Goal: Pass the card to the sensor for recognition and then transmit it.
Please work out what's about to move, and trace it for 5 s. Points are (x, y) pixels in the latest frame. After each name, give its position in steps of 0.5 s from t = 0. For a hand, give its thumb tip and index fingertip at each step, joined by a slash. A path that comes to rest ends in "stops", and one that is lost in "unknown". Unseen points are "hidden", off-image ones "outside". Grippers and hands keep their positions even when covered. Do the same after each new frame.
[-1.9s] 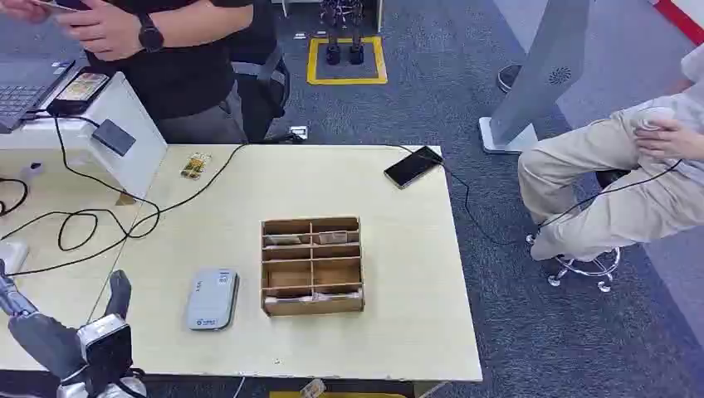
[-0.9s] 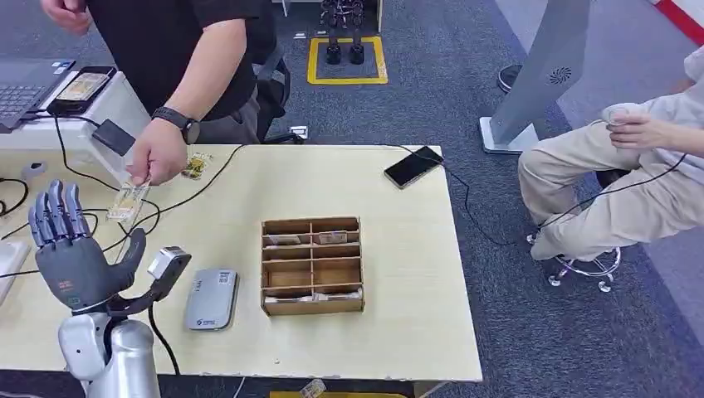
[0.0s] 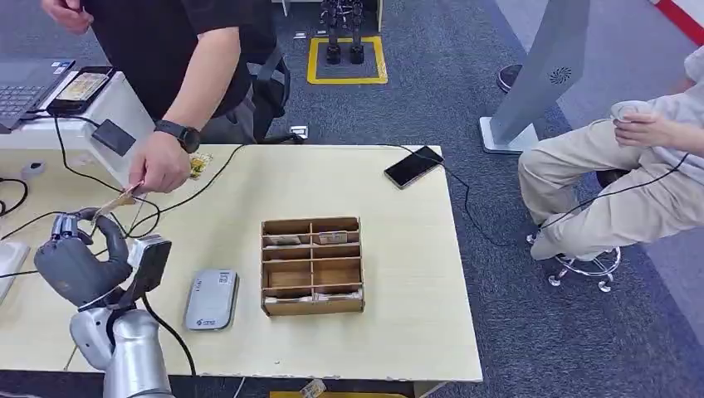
gold trading card: (116, 202) (108, 204) (124, 235) (130, 265) (134, 278) (146, 283) (167, 285) (190, 289) (176, 278) (145, 253) (145, 222)
gray card reader: (211, 299) (211, 299) (211, 299) (199, 290) (181, 286) (173, 285) (173, 284) (173, 284) (174, 282) stops
white computer mouse: (632, 112) (624, 146) (617, 185) (614, 201) (609, 199) (607, 197) (610, 187) (618, 172) (619, 145) (616, 120) (612, 125)
robot hand: (100, 217)/(95, 211) (93, 219)/(87, 212) (110, 246)/(104, 240) (117, 275)/(111, 269) (121, 289)/(116, 282) (135, 294)/(129, 288) (156, 297)/(150, 289) (178, 300)/(173, 292) (174, 292)/(167, 288) (157, 269)/(145, 272) (157, 235)/(145, 240)
standing person's right hand: (134, 186)/(135, 192) (150, 164)/(154, 170) (213, 220)/(207, 237) (233, 243)/(217, 262) (222, 240)/(206, 256) (217, 239)/(204, 253) (217, 240)/(206, 252) (217, 241)/(208, 250) (216, 239)/(206, 246) (192, 228)/(192, 236) (151, 205)/(161, 209)
seated person's hand: (624, 117)/(615, 124) (625, 145)/(611, 154) (621, 179)/(606, 192) (618, 192)/(603, 208) (612, 189)/(598, 204) (610, 188)/(595, 201) (614, 179)/(599, 192) (619, 163)/(605, 178) (621, 136)/(607, 154) (617, 111)/(604, 130) (613, 115)/(597, 133)

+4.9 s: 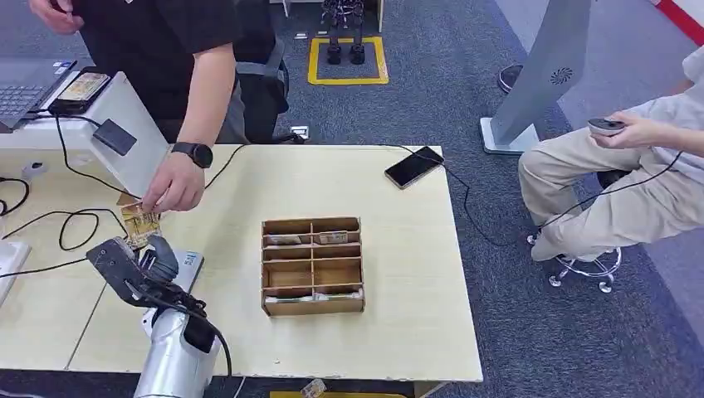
gold trading card: (142, 223) (160, 218) (180, 188) (196, 165) stops
stack of trading cards: (83, 87) (83, 87) (83, 87) (81, 87) (75, 87) (70, 87) (65, 87) hidden hidden hidden hidden
white computer mouse: (607, 128) (629, 115) hidden hidden hidden hidden hidden hidden (664, 113) stops
robot hand: (153, 236)/(141, 242) (172, 232)/(161, 233) (185, 231)/(139, 221) (204, 235)/(136, 214) (246, 264)/(211, 229) (289, 292)/(286, 244) (321, 312)/(344, 255) (312, 298)/(332, 246) (304, 285)/(320, 238) (303, 284)/(319, 238) (302, 290)/(315, 254)
standing person's right hand: (146, 206)/(157, 210) (168, 201)/(177, 203) (183, 183)/(194, 191) (196, 169)/(207, 180) (205, 166)/(209, 177) (213, 164)/(210, 174) stops
standing person's left hand: (69, 10)/(81, 22) (74, 8)/(85, 20) (81, 35)/(70, 46) (87, 58)/(58, 69) (87, 65)/(56, 76) (88, 72)/(54, 83) (88, 78)/(53, 89) outside outside outside outside
seated person's hand: (607, 118)/(593, 135) (635, 107)/(612, 124) outside outside outside outside (681, 81)/(664, 92) (674, 89)/(656, 101) (668, 97)/(648, 109) stops

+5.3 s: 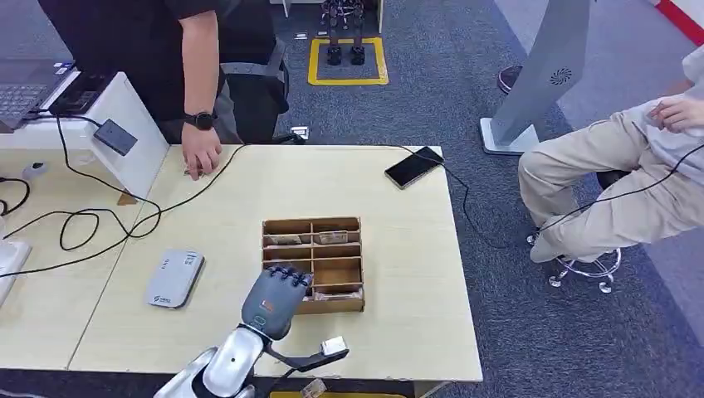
brown compartment box: (312, 266) (312, 266) (312, 266) (312, 266) (312, 266) (313, 261) (319, 251) (326, 251) stops
yellow patterned card: hidden hidden hidden hidden hidden (290, 294) (296, 283) (303, 284) stops
white computer mouse: (665, 113) (664, 103) (679, 85) hidden hidden hidden hidden (652, 125) (644, 132) (644, 134) (648, 128)
robot hand: (300, 299)/(310, 278) (299, 300)/(310, 279) (298, 299)/(309, 277) (288, 283)/(288, 251) (277, 268)/(268, 225) (280, 276)/(275, 232) (298, 316)/(317, 281) (289, 313)/(303, 269) (286, 306)/(297, 256) (286, 303)/(301, 259) (284, 299)/(299, 263)
standing person's right hand: (218, 163)/(208, 173) (219, 162)/(209, 173) (219, 162)/(209, 173) (237, 184)/(236, 194) (254, 206)/(263, 216) (268, 214)/(282, 222) (278, 204)/(289, 211) stops
seated person's hand: (669, 100)/(650, 113) (672, 92)/(653, 102) (686, 76)/(664, 92) (688, 78)/(668, 93) (689, 79)/(672, 93) (687, 85)/(672, 97) (676, 99)/(661, 107) (653, 113)/(638, 122) (644, 122)/(629, 130) (645, 124)/(629, 134) (651, 120)/(634, 131)

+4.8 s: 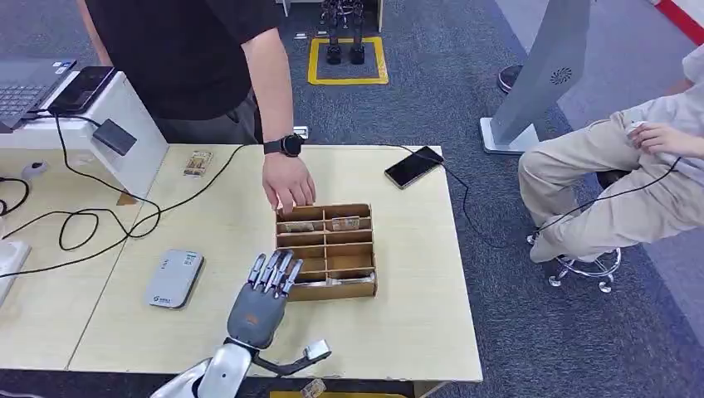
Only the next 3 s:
yellow patterned card: (303, 284) (301, 285) (300, 287) (299, 288) (284, 252) (216, 201) (191, 158)
white computer mouse: (644, 133) (654, 121) (664, 108) (674, 96) (693, 54) (658, 49) (632, 54)
robot hand: (284, 299)/(300, 261) (284, 298)/(298, 268) (285, 297)/(295, 275) (285, 296)/(293, 283) (267, 258)/(273, 249) (208, 211)/(202, 203) (194, 170)/(180, 166)
standing person's right hand: (274, 207)/(287, 213) (271, 203)/(287, 211) (267, 199)/(287, 209) (264, 195)/(287, 207) (259, 166)/(276, 193) (237, 170)/(248, 194) (202, 161)/(209, 174)
seated person's hand: (647, 124)/(630, 135) (657, 114)/(640, 124) (668, 104)/(649, 112) (679, 95)/(659, 100) (692, 57)/(677, 67) (675, 38)/(638, 54) (641, 43)/(609, 63)

